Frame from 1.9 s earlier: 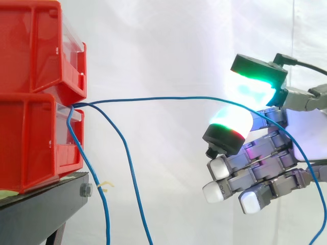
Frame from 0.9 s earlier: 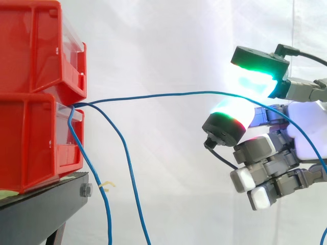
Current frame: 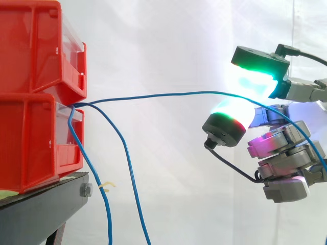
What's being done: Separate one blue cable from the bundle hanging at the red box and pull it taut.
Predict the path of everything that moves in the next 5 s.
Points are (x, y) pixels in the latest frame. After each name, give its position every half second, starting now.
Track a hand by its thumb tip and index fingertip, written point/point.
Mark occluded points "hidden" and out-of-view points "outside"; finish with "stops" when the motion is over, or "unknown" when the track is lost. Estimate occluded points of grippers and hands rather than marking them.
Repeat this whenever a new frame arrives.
blue cable: (238, 96) (238, 97) (238, 98) (238, 101) (232, 97) (229, 96) (229, 96) (230, 99) (223, 100) (224, 102) (219, 106)
robot hand with glowing fingertips: (242, 89)/(241, 102) (243, 89)/(242, 102) (242, 90)/(242, 104) (240, 93)/(241, 108) (235, 88)/(242, 108) (239, 87)/(242, 108) (246, 90)/(242, 108) (243, 96)/(242, 109) (243, 97)/(242, 110) (244, 100)/(243, 112) (246, 106)/(245, 117)

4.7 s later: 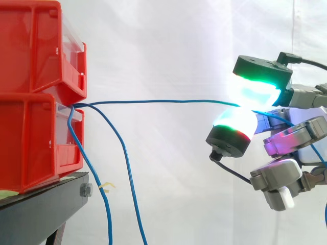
blue cable: (227, 103) (214, 108) (204, 111) (202, 118) (201, 126) (200, 132) (200, 133) (212, 136) (215, 137) stops
robot hand with glowing fingertips: (244, 101)/(244, 113) (248, 109)/(247, 120) (255, 117)/(253, 126) (261, 127)/(258, 137) (267, 138)/(263, 149) (271, 147)/(267, 158) (270, 147)/(267, 158) (269, 148)/(266, 158) (269, 148)/(265, 159) stops

